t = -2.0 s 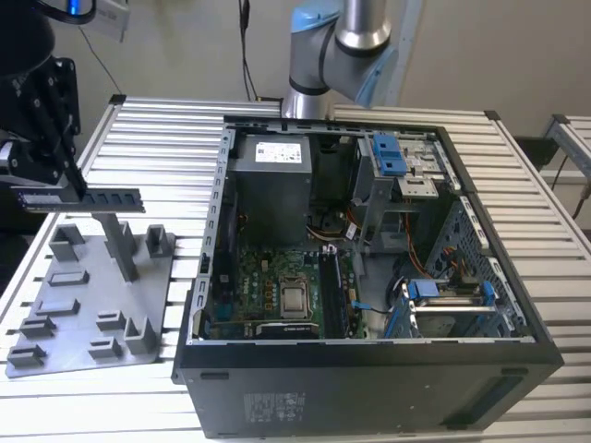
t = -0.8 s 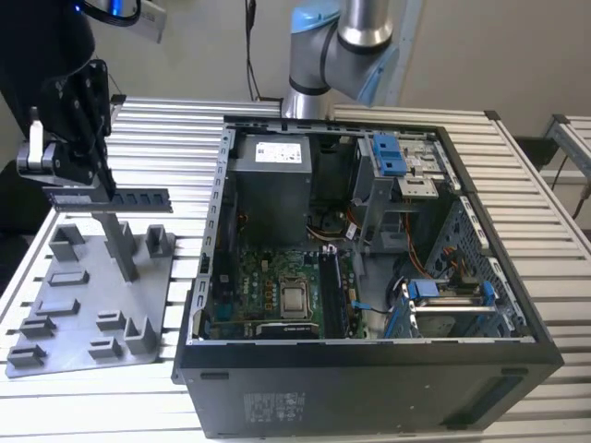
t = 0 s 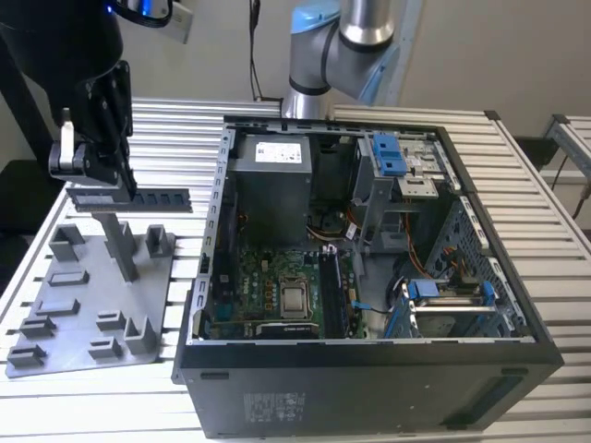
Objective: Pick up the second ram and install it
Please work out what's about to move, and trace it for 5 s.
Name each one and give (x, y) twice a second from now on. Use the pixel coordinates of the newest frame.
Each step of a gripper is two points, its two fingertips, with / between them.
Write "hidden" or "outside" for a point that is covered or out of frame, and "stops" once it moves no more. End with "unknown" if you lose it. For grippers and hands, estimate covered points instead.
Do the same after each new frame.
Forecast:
RAM stick: (130, 200) (146, 200) (161, 200) (181, 200) (201, 200) (220, 200) (239, 200) (258, 200) (278, 200) (296, 201) (314, 201)
black robot gripper: (123, 201)/(127, 195) (139, 201)/(143, 195) (156, 201)/(158, 195) (175, 202)/(178, 195) (196, 202)/(198, 196) (217, 202)/(218, 196) (237, 203)/(238, 196) (257, 203)/(258, 196) (278, 203)/(278, 197) (296, 203)/(296, 197) (315, 203)/(314, 197)

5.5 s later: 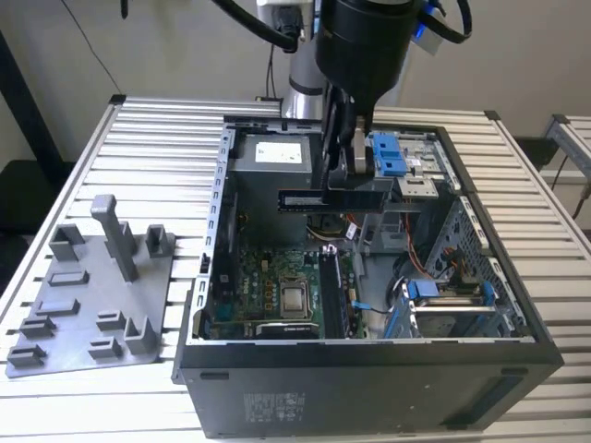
RAM stick: (332, 201) (342, 201) (352, 201) (359, 201) (359, 201) (357, 195) (355, 187) (354, 177) (353, 171) (351, 164) (350, 158)
black robot gripper: (333, 203)/(332, 197) (343, 203)/(342, 197) (353, 203)/(352, 197) (361, 203)/(359, 197) (361, 203)/(359, 197) (359, 197)/(357, 191) (357, 189)/(355, 182) (355, 178)/(353, 173) (354, 172)/(352, 166) (352, 165)/(351, 160) (351, 159)/(350, 153)

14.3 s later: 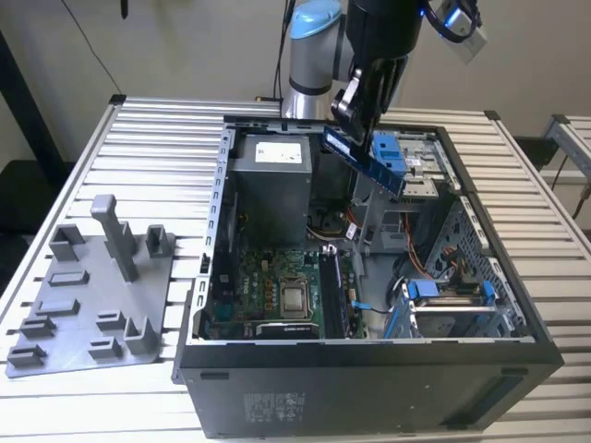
RAM stick: (361, 161) (361, 162) (361, 163) (361, 165) (361, 168) (360, 171) (359, 175) (358, 177) stops
black robot gripper: (358, 159)/(362, 155) (358, 160)/(362, 156) (358, 161)/(362, 157) (358, 162)/(363, 159) (358, 165)/(363, 162) (357, 169)/(362, 166) (357, 171)/(362, 168) (356, 173)/(362, 171) (355, 175)/(361, 173) stops

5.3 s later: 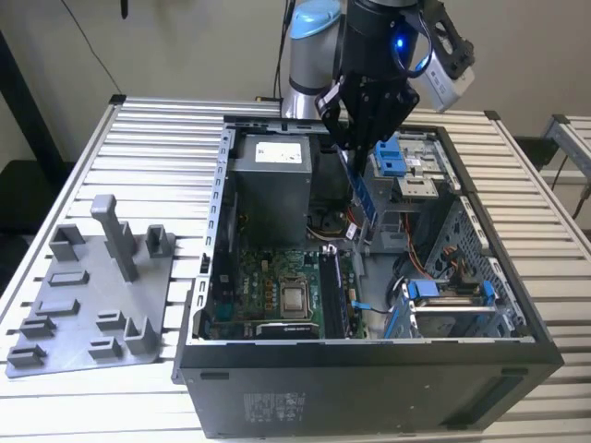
RAM stick: (356, 183) (355, 188) (354, 192) (353, 195) (352, 198) (351, 200) (350, 204) (349, 208) (349, 209) (349, 214) (349, 222)
black robot gripper: (354, 179)/(359, 177) (353, 183)/(359, 182) (352, 186)/(358, 186) (351, 189)/(357, 188) (350, 191)/(355, 190) (349, 193)/(354, 192) (348, 196)/(353, 195) (347, 200)/(353, 199) (347, 202)/(353, 201) (347, 207)/(353, 206) (347, 215)/(353, 214)

